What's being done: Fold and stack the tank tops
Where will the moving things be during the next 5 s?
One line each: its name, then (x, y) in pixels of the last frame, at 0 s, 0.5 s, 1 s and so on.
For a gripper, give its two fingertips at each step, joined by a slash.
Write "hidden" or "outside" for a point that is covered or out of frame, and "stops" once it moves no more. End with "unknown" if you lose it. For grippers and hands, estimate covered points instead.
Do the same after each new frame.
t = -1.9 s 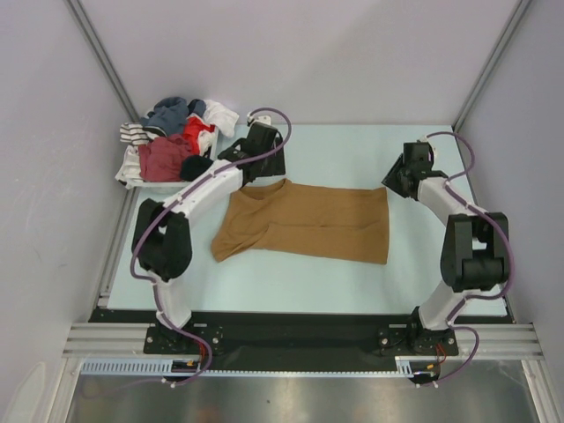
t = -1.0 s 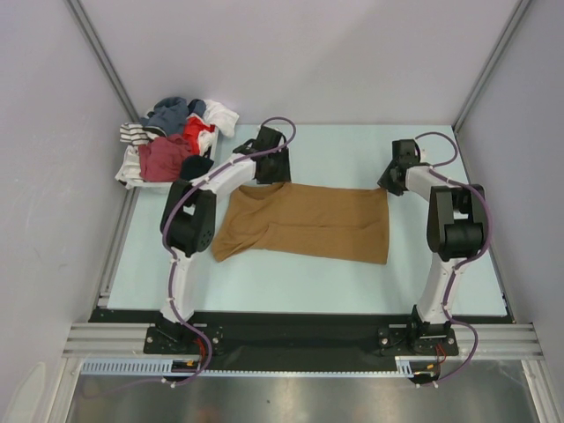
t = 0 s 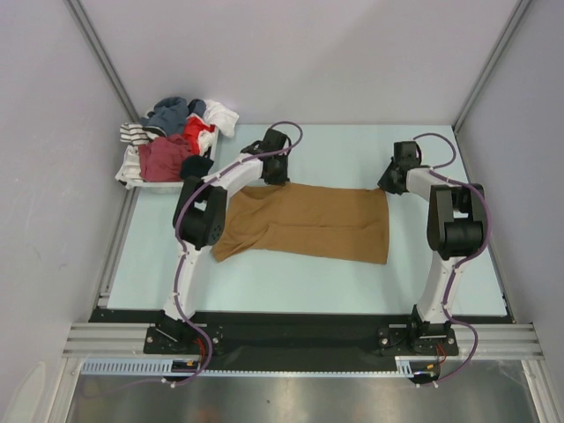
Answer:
robot's left gripper: (284, 184)/(284, 184) (280, 178)/(280, 178) (277, 182)/(277, 182) (275, 177)/(286, 177) (279, 181)/(292, 181) (280, 185)/(292, 186) (288, 187)/(291, 187) (287, 186)/(287, 186) (284, 178)/(284, 178) (281, 185)/(281, 185) (282, 191)/(282, 191)
robot's right gripper: (383, 187)/(383, 187) (386, 184)/(386, 184) (390, 185)/(390, 185) (387, 185)/(390, 187) (384, 187)/(389, 191) (384, 191)/(384, 191) (383, 190)/(383, 190) (383, 190)/(383, 190) (381, 185)/(381, 185) (384, 187)/(384, 187) (385, 198)/(385, 198)

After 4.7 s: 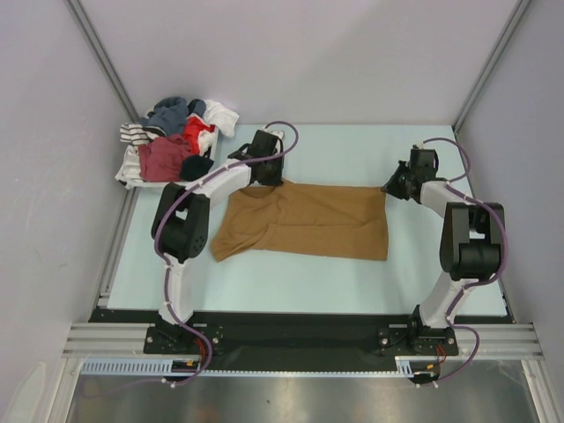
brown tank top: (306, 220) (306, 223) (305, 226) (305, 228) (305, 228) (304, 228) (304, 228) (304, 228) (306, 228) (313, 227) (320, 228)
robot's left gripper: (281, 183)/(281, 183) (282, 195)/(282, 195) (279, 206)/(279, 206) (275, 213)/(275, 213) (274, 215)/(274, 215) (269, 226)/(272, 226) (252, 219)/(272, 219) (249, 223)/(272, 223) (240, 228)/(264, 227) (238, 237)/(261, 235) (221, 237)/(243, 231)
robot's right gripper: (384, 189)/(384, 189) (386, 202)/(386, 202) (385, 208)/(385, 208) (389, 217)/(389, 217) (390, 222)/(390, 222) (386, 230)/(389, 232) (387, 221)/(399, 229) (379, 206)/(392, 214) (380, 212)/(385, 215) (404, 219)/(404, 219) (414, 224)/(414, 224)

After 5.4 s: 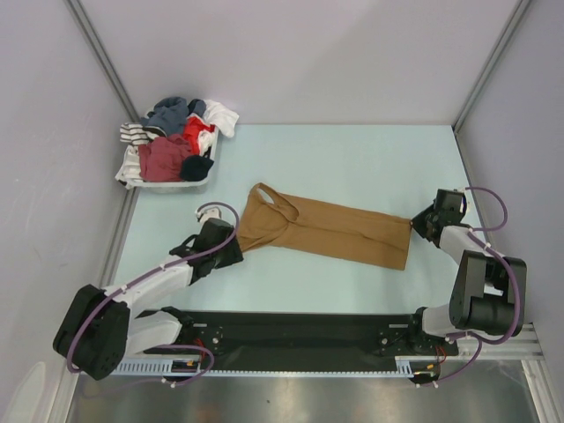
robot's left gripper: (223, 258)/(240, 253) (233, 248)/(234, 248) (233, 227)/(233, 227) (224, 217)/(249, 211) (210, 236)/(233, 229) (215, 238)/(237, 230) (215, 240)/(231, 232) (226, 242)/(233, 239) (227, 241)/(227, 241) (231, 217)/(231, 217) (213, 234)/(225, 219)

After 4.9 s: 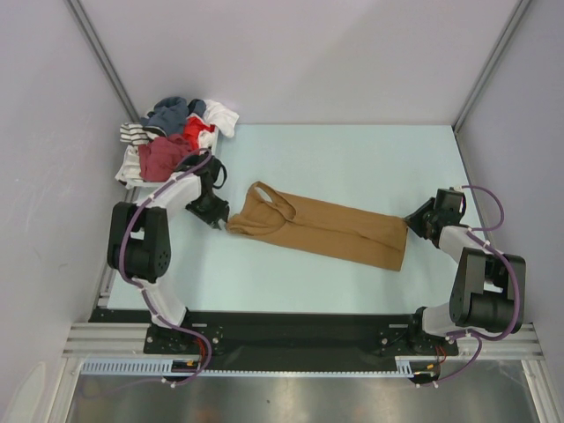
robot's left gripper: (219, 229)/(225, 222) (207, 230)/(222, 215) (203, 245)/(226, 233) (174, 240)/(189, 218) (177, 241)/(190, 219) (176, 238)/(189, 216) (175, 237)/(188, 215) (175, 234)/(189, 213) (176, 235)/(189, 215) (187, 233)/(203, 215) (192, 236)/(209, 218)
robot's right gripper: (406, 219)/(408, 222) (404, 216)/(409, 223) (383, 209)/(399, 217) (270, 224)/(283, 210) (239, 253)/(245, 232) (234, 246)/(236, 233) (235, 240)/(235, 240) (233, 217)/(233, 217) (240, 215)/(240, 215) (240, 214)/(248, 209) (243, 197)/(251, 192)

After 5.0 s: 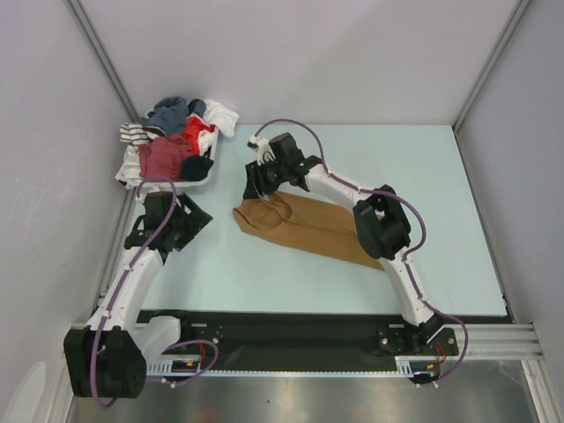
robot's left gripper: (193, 236)/(210, 218) (218, 237)/(236, 224) (251, 247)/(271, 238) (258, 242)/(278, 233) (254, 222)/(272, 211) (270, 188)/(288, 179) (288, 176)/(308, 169) (247, 192)/(274, 186) (245, 255)/(273, 254) (256, 274)/(284, 274) (263, 287)/(291, 287)
robot's right gripper: (245, 198)/(253, 193) (313, 189)/(321, 188) (367, 204)/(380, 209) (388, 209)/(397, 214) (392, 218)/(395, 220) (354, 249)/(358, 251) (338, 265)/(346, 268) (341, 258)/(354, 261) (337, 273)/(349, 275) (349, 279)/(349, 279) (349, 294)/(365, 297)

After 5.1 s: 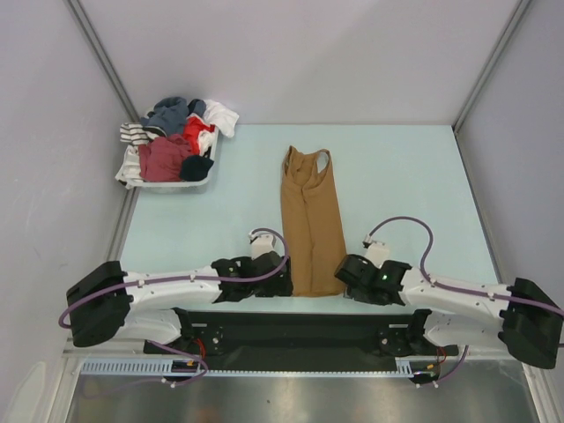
brown tank top: (313, 225) (314, 225) (314, 225) (313, 225) (311, 225) (309, 222) (310, 212) (309, 207) stops
robot's left gripper: (264, 286)/(292, 286) (280, 290)/(297, 289) (292, 292)/(296, 292) (289, 296)/(289, 296) (280, 297)/(280, 297) (279, 278)/(279, 278) (281, 251)/(281, 251) (280, 224)/(280, 224) (281, 217)/(281, 217) (281, 208)/(283, 208) (262, 205)/(286, 202)
robot's right gripper: (350, 292)/(365, 295) (354, 278)/(364, 281) (348, 287)/(357, 289) (348, 296)/(348, 296) (343, 289)/(343, 289) (343, 270)/(343, 270) (344, 244)/(344, 244) (338, 223)/(338, 223) (332, 208)/(332, 208) (337, 204)/(343, 205) (335, 207)/(353, 211)

